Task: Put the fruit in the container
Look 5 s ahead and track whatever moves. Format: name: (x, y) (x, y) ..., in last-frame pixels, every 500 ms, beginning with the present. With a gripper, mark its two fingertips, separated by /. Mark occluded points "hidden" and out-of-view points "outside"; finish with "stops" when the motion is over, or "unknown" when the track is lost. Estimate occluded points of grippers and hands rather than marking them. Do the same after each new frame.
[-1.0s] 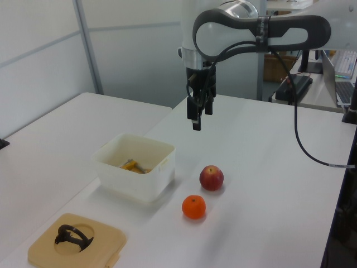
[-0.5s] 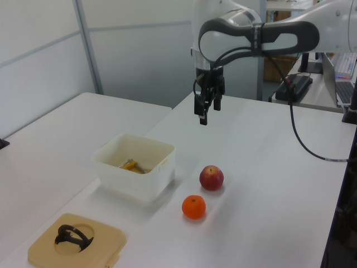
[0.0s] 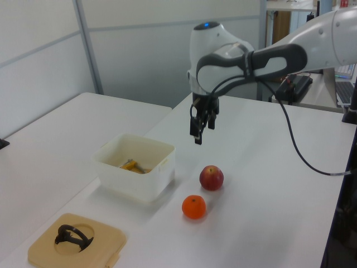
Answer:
red apple: (211, 178) (211, 178) (211, 178) (210, 179) (202, 170) (176, 138) (157, 141) (157, 167) stops
gripper: (211, 129)/(199, 143) (214, 151)/(203, 166) (220, 163)/(211, 179) (217, 171)/(210, 187) (210, 164)/(203, 179) (187, 129)/(174, 140) (167, 131)/(151, 142) (177, 141)/(161, 155) (190, 171)/(179, 189) (203, 190)/(196, 210) (201, 196)/(194, 217)

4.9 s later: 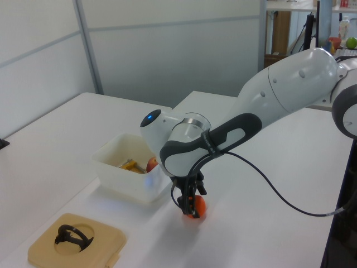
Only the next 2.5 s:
orange: (194, 207) (189, 207) (169, 174) (151, 147) hidden hidden
gripper: (203, 195)/(197, 216) (194, 198)/(189, 216) (176, 173)/(168, 189) (161, 139)/(149, 150) (160, 141)/(143, 155) (181, 123)/(167, 137)

